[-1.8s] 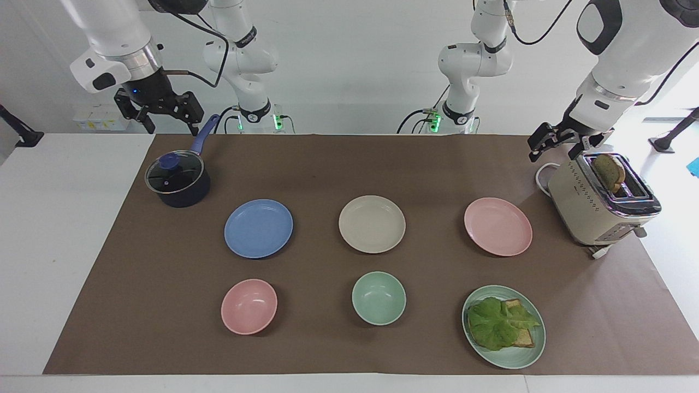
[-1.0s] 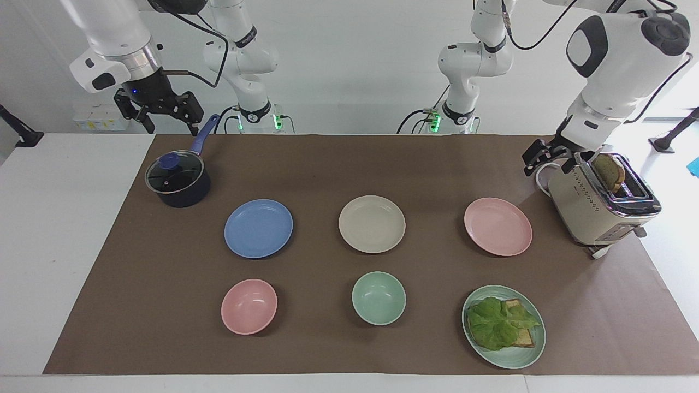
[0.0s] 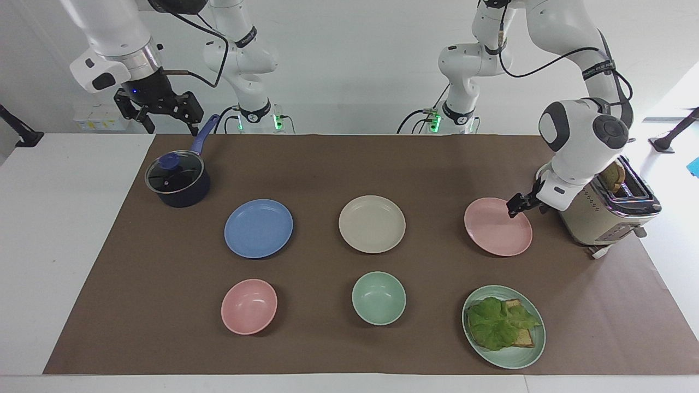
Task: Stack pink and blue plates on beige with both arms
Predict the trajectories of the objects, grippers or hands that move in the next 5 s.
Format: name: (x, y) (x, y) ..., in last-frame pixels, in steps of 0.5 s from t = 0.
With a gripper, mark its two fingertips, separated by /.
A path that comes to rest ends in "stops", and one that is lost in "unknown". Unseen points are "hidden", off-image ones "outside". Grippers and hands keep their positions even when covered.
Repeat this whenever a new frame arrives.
pink plate: (498, 226) (498, 226) (498, 226) (496, 228) (473, 220) (422, 209) (382, 208) (371, 218) stops
robot's left gripper: (514, 215)/(543, 210) (520, 221)/(545, 214) (519, 220)/(529, 215) (521, 212)/(522, 212) (502, 202)/(503, 202) (445, 193)/(446, 193) (412, 198)/(413, 198) (397, 205)/(401, 204) (393, 209)/(416, 205) (450, 215)/(477, 210) (515, 191)/(549, 190)

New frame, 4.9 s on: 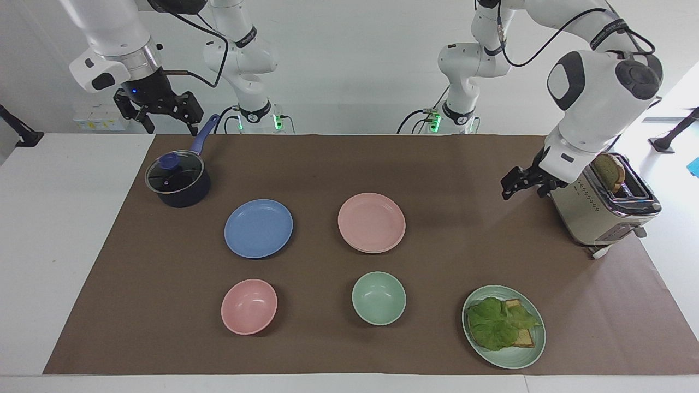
blue plate: (259, 228) (259, 228) (259, 228) (259, 228) (259, 228) (260, 233) (262, 238) (266, 231) (293, 221) (330, 216) (360, 222)
robot's left gripper: (507, 197)/(539, 194) (537, 169)/(575, 169) stops
robot's right gripper: (153, 130)/(194, 132) (152, 144)/(193, 146) (169, 187)/(207, 189) (195, 224)/(228, 225) (209, 232)/(238, 232) (225, 236)/(233, 236) (226, 234)/(227, 234) (227, 231)/(228, 231) (253, 216)/(255, 216) (289, 211)/(290, 211) (323, 215)/(325, 215)

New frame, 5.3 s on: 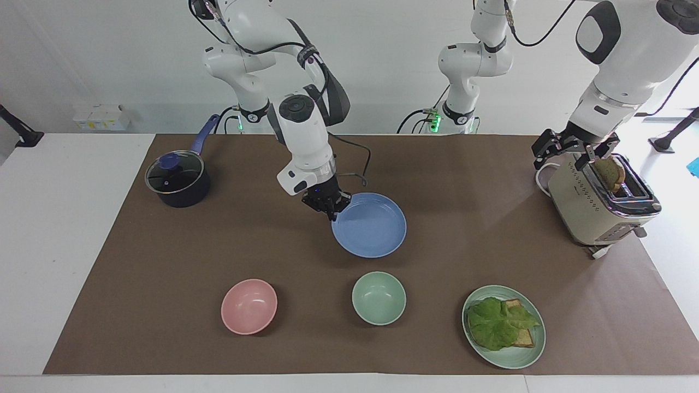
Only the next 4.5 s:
robot's right gripper: (332, 218)/(334, 218) (337, 220)/(338, 220) (337, 221)/(338, 221) (340, 211)/(341, 211) (340, 210)/(342, 210) (330, 210)/(353, 210) (259, 195)/(290, 201) (185, 155)/(222, 160) (174, 141)/(213, 146) (175, 140)/(214, 145)

